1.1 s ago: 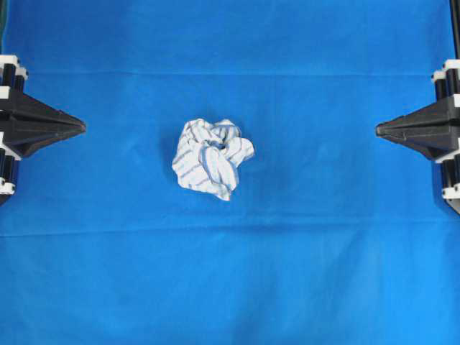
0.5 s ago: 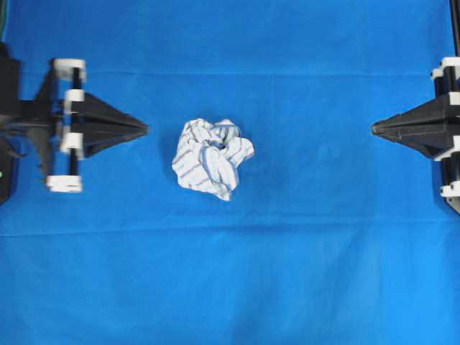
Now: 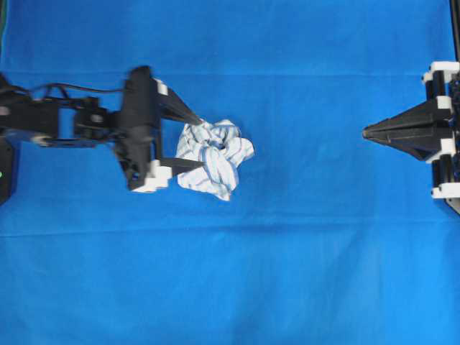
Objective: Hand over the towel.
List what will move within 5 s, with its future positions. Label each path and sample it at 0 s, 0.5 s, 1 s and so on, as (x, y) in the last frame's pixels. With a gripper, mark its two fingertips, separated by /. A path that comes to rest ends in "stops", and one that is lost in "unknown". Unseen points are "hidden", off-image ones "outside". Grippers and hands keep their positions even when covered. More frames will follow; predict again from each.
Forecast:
white towel with blue stripes: (211, 158) (211, 158) (218, 153) (220, 142) (219, 129) (219, 119) (214, 117) (208, 115) (204, 114) (203, 115) (199, 116)
left gripper: (202, 122)/(204, 164) (211, 134)/(214, 175) (216, 138)/(221, 155) (216, 129)/(220, 139) (215, 117)/(217, 124) (214, 107)/(215, 112) (214, 107)/(215, 112) (214, 106)/(215, 111) (214, 105)/(215, 109) (214, 105)/(215, 110) (199, 78)/(199, 132)
right gripper: (362, 132)/(362, 135) (355, 134)/(355, 138) (353, 134)/(353, 139) (349, 132)/(349, 137) (343, 130)/(343, 135) (329, 120)/(329, 139) (270, 108)/(270, 139) (211, 95)/(210, 138) (178, 99)/(177, 128) (178, 109)/(177, 118) (178, 109)/(177, 118)

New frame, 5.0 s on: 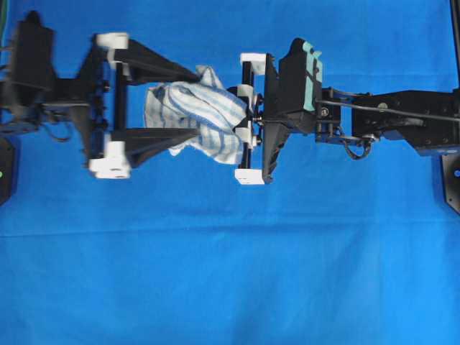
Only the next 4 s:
white towel with blue stripes: (198, 116) (211, 120) (208, 136) (208, 160) (210, 161) (200, 165) (190, 169) stops
left gripper: (201, 78)/(200, 132) (119, 70)/(118, 127) (120, 73)/(119, 129) (120, 73)/(119, 129) (120, 73)/(119, 129) (120, 73)/(120, 129) (121, 73)/(120, 129) (123, 76)/(122, 131) (62, 77)/(58, 133)
right gripper: (178, 109)/(177, 118) (191, 110)/(191, 119) (200, 124)/(199, 133) (211, 150)/(209, 159) (213, 151)/(211, 159) (232, 124)/(230, 147) (250, 98)/(249, 135) (277, 88)/(276, 128) (349, 88)/(346, 129)

